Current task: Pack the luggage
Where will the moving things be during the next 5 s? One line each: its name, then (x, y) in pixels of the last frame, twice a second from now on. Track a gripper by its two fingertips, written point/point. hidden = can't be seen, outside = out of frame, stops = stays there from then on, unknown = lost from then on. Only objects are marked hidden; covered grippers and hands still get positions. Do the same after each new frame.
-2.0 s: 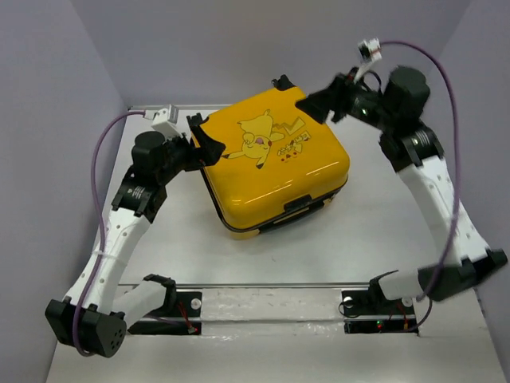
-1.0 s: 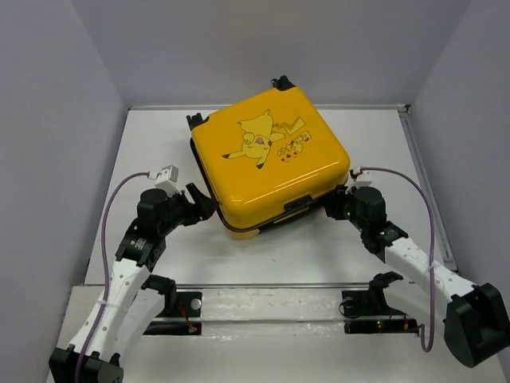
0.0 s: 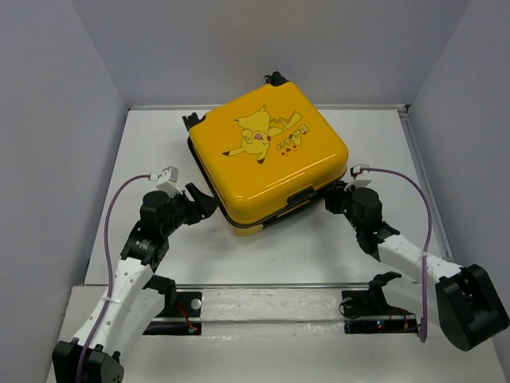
yellow Pikachu suitcase: (266, 156) (256, 149) (254, 148) (254, 148) (254, 147) (257, 146) (265, 147) (263, 144) (265, 151) stops
robot's left gripper: (206, 204)/(219, 200) (205, 204)/(218, 200) (198, 202)/(212, 196) (198, 200)/(211, 194) (199, 199)/(212, 193) (202, 197)/(213, 191) (221, 198)/(232, 193) (212, 194)/(227, 190) (182, 143)/(202, 131) (187, 132)/(202, 117) (196, 123)/(203, 109)
robot's right gripper: (324, 191)/(330, 191) (309, 185)/(314, 185) (310, 190)/(317, 189) (312, 190)/(320, 188) (312, 178)/(319, 176) (314, 177)/(315, 177) (270, 218)/(270, 218) (230, 220)/(230, 220) (243, 239)/(248, 235) (251, 261)/(262, 252) (251, 268)/(263, 257)

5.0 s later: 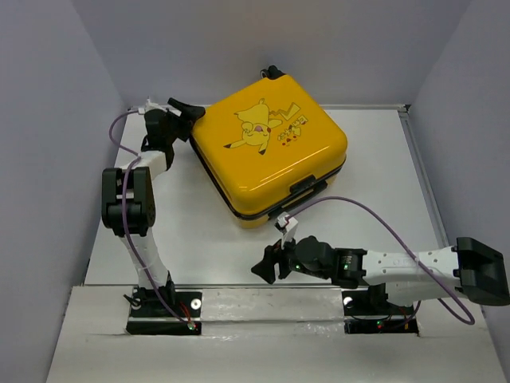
yellow Pikachu suitcase: (268, 149) (271, 148) (271, 148) (271, 148) (269, 143) (299, 167) (304, 171) (290, 159) (256, 151) (248, 150) (248, 150)
robot's left gripper: (196, 123)/(203, 109) (180, 97)/(180, 97) (181, 110)/(182, 109) (181, 123)/(184, 119) (180, 127)/(184, 122) (172, 134)/(184, 122) (209, 111)/(226, 105) (229, 118)/(246, 116) (181, 136)/(198, 128) (191, 149)/(211, 139) (155, 169)/(166, 150)
robot's right gripper: (251, 268)/(263, 257) (266, 254)/(286, 244) (317, 210)/(320, 211) (298, 201)/(307, 206) (289, 198)/(290, 200) (343, 221)/(346, 224) (366, 213)/(366, 213) (348, 197)/(348, 197) (305, 168)/(306, 168) (314, 148)/(330, 148) (317, 164)/(334, 162)

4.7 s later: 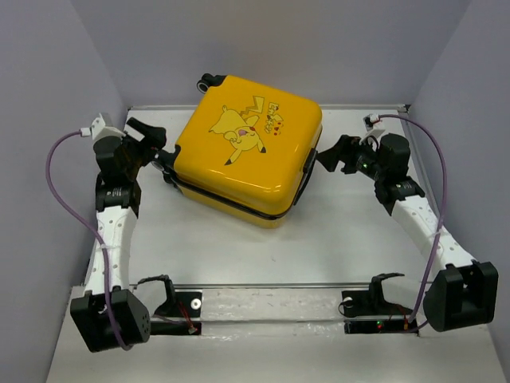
robot's left gripper: (148, 146)/(165, 130) (165, 165)/(171, 146) (177, 154)/(175, 138) (173, 143)/(173, 129) (163, 136)/(170, 125) (159, 176)/(166, 164) (160, 181)/(167, 168) (163, 182)/(171, 170) (165, 183)/(172, 171) (164, 183)/(172, 171) (170, 182)/(178, 171)
robot's right gripper: (315, 155)/(333, 154) (314, 173)/(331, 171) (307, 190)/(323, 187) (307, 201)/(322, 195) (305, 204)/(319, 200) (300, 195)/(310, 193) (312, 195)/(316, 193) (308, 205)/(318, 204) (304, 201)/(311, 199) (296, 207)/(297, 207) (252, 213)/(252, 213)

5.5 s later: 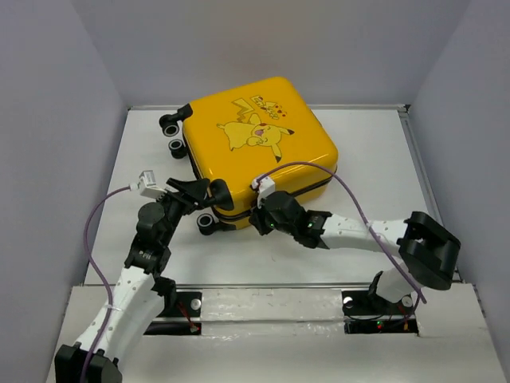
yellow Pikachu suitcase: (255, 154) (277, 144) (290, 142) (290, 145) (290, 147) (291, 148) (293, 147) (287, 144) (282, 144) (280, 145) (287, 145)
robot's left gripper: (199, 188)/(208, 180) (260, 188)/(272, 185) (274, 180)/(287, 179) (173, 137)/(200, 132) (181, 137)/(206, 137) (193, 132)/(213, 136) (208, 127)/(216, 132) (208, 140)/(218, 143) (201, 164)/(211, 164) (214, 176)/(223, 174) (235, 192)/(237, 192)
robot's right gripper: (248, 220)/(248, 220) (276, 224)/(276, 224) (265, 211)/(265, 211) (269, 223)/(269, 223) (271, 225)/(271, 225) (269, 226)/(269, 226) (274, 225)/(274, 225) (298, 209)/(298, 209) (308, 207)/(308, 207) (296, 211)/(296, 211) (290, 227)/(303, 228)

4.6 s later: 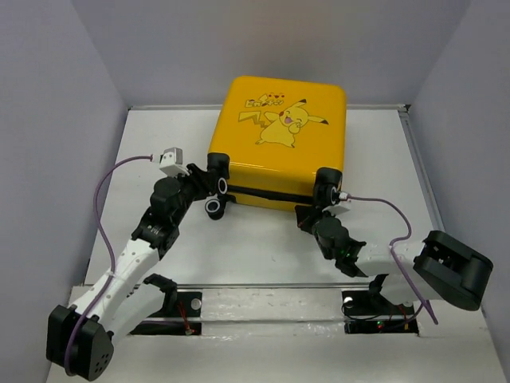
yellow Pikachu suitcase: (278, 145) (289, 145) (292, 145) stops
robot's left gripper: (210, 176)/(218, 175) (241, 195)/(241, 195) (234, 195)/(236, 196) (229, 202)/(248, 206) (243, 204)/(263, 207) (244, 198)/(262, 197) (247, 199)/(261, 197) (252, 189)/(253, 189) (245, 198)/(258, 195) (248, 214)/(266, 212) (259, 209)/(280, 207)
robot's right gripper: (293, 207)/(293, 207) (297, 229)/(309, 231) (299, 204)/(314, 205) (313, 195)/(316, 195) (341, 208)/(354, 214) (348, 195)/(364, 202) (342, 191)/(356, 194) (342, 187)/(353, 188) (346, 183)/(361, 187) (342, 188)/(357, 191) (340, 190)/(354, 192)

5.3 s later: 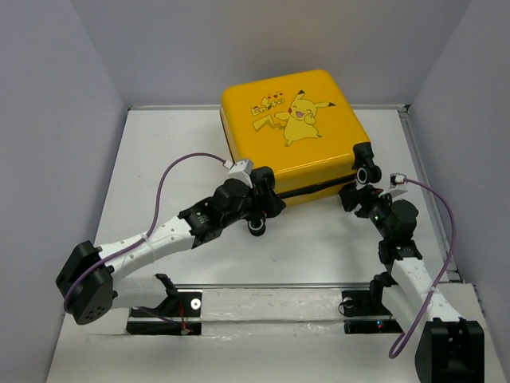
yellow Pikachu suitcase: (295, 143) (295, 143) (294, 144) (288, 146) (281, 145) (277, 144) (273, 143) (268, 142) (264, 142) stops
robot's left gripper: (263, 206)/(284, 204) (268, 196)/(285, 193) (265, 196)/(277, 191) (240, 197)/(252, 193) (235, 197)/(246, 193) (236, 198)/(246, 193) (236, 198)/(246, 193) (235, 199)/(245, 194) (236, 199)/(246, 194) (245, 195)/(256, 189) (217, 195)/(227, 189)
robot's right gripper: (339, 191)/(353, 193) (337, 192)/(351, 194) (343, 194)/(348, 195) (337, 196)/(347, 198) (334, 194)/(343, 194) (331, 184)/(339, 183) (333, 180)/(342, 179) (327, 175)/(330, 175) (320, 175)/(322, 175) (251, 209)/(251, 209) (301, 191)/(303, 191)

